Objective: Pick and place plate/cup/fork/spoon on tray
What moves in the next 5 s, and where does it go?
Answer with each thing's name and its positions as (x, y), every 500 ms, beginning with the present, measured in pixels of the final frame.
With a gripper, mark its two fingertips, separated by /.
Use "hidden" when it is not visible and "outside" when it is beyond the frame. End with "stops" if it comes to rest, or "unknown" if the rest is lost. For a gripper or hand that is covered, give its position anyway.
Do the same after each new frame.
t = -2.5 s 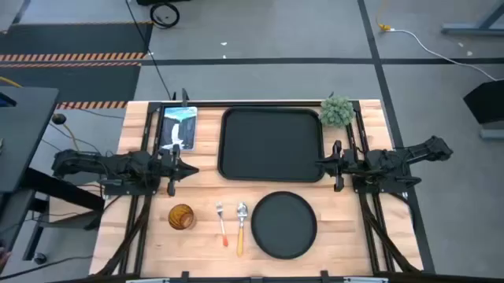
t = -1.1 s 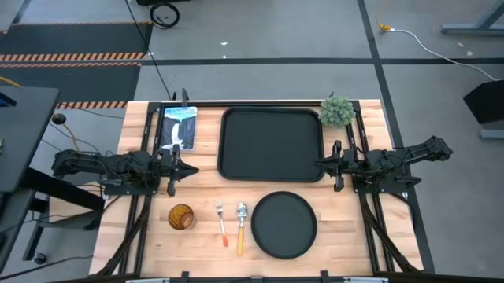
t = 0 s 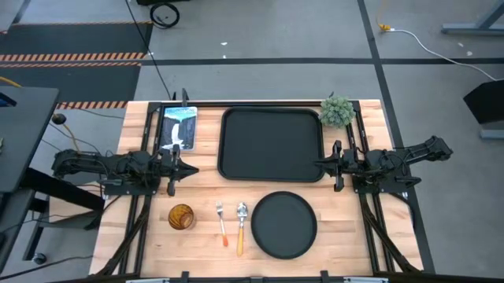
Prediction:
amber plastic cup: (182, 217) (182, 217) (182, 217) (182, 217) (182, 217) (182, 217) (182, 217) (182, 217) (182, 217) (182, 217) (188, 209)
left gripper: (199, 171)/(199, 169) (198, 177)/(198, 175) (182, 197)/(183, 195) (179, 199)/(180, 198) (177, 204)/(181, 199) (176, 209)/(183, 202) (177, 213)/(185, 205) (178, 216)/(186, 209) (179, 219)/(187, 211) (181, 218)/(186, 211) (188, 207)/(191, 201)

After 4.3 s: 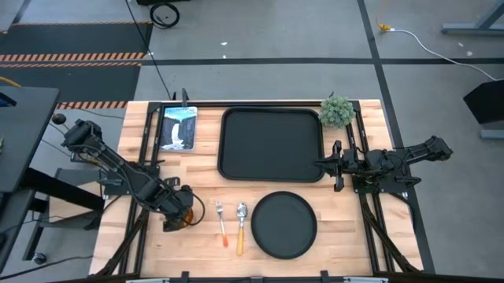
amber plastic cup: (183, 217) (181, 218) (199, 197) (232, 178) (263, 158) (287, 135) (283, 135) (274, 137) (276, 136) stops
left gripper: (180, 219)/(187, 211) (181, 215)/(184, 210) (198, 194)/(201, 189) (229, 175)/(232, 169) (260, 153)/(262, 149) (283, 131)/(285, 126) (280, 130)/(282, 126) (273, 134)/(276, 128) (272, 136)/(277, 128) (272, 137)/(278, 127) (269, 139)/(274, 129)

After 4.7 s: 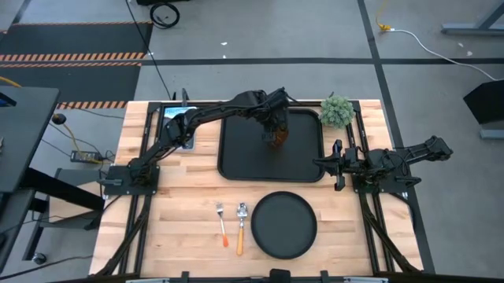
amber plastic cup: (278, 135) (278, 135) (278, 135) (279, 135) (286, 132) (290, 130) (292, 129) (296, 126) (300, 124) (303, 122) (304, 121)
left gripper: (272, 136)/(279, 127) (267, 140)/(272, 131) (261, 145)/(264, 135) (264, 145)/(267, 137) (275, 142)/(277, 136) (279, 140)/(281, 135) (281, 140)/(283, 134) (287, 138)/(288, 132) (289, 136)/(290, 130) (292, 135)/(294, 129) (294, 134)/(296, 128)

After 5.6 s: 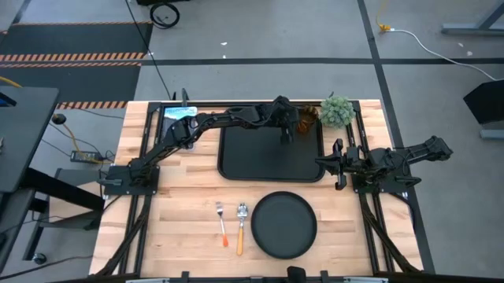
left gripper: (294, 132)/(295, 127) (278, 149)/(280, 142) (263, 167)/(265, 158) (260, 187)/(263, 175) (257, 194)/(262, 181) (260, 201)/(263, 188) (265, 204)/(264, 191) (269, 206)/(264, 195) stops

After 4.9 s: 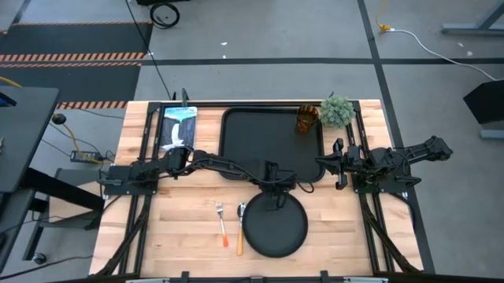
round black plate: (275, 224) (275, 225) (276, 224) (276, 224) (278, 198) (280, 171) (283, 149) (283, 145) (284, 147) (285, 152) (285, 152)
left gripper: (269, 202)/(266, 196) (270, 204)/(267, 195) (270, 204)/(267, 196) (270, 201)/(268, 197) (270, 175)/(267, 170) (270, 148)/(267, 143) (270, 127)/(268, 122) (270, 125)/(268, 120) (271, 127)/(268, 122) (270, 131)/(265, 124) (257, 130)/(254, 122)

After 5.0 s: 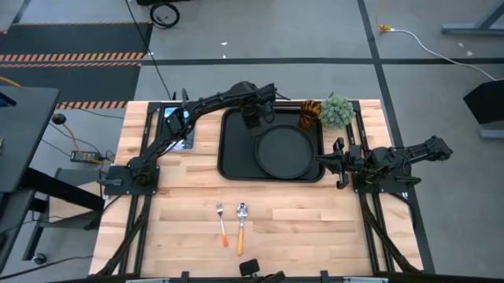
left gripper: (257, 130)/(254, 122) (258, 147)/(257, 138) (260, 157)/(258, 149) (263, 174)/(260, 166) (262, 198)/(259, 191) (250, 221)/(252, 212) (232, 231)/(240, 225) (219, 233)/(229, 229) stops

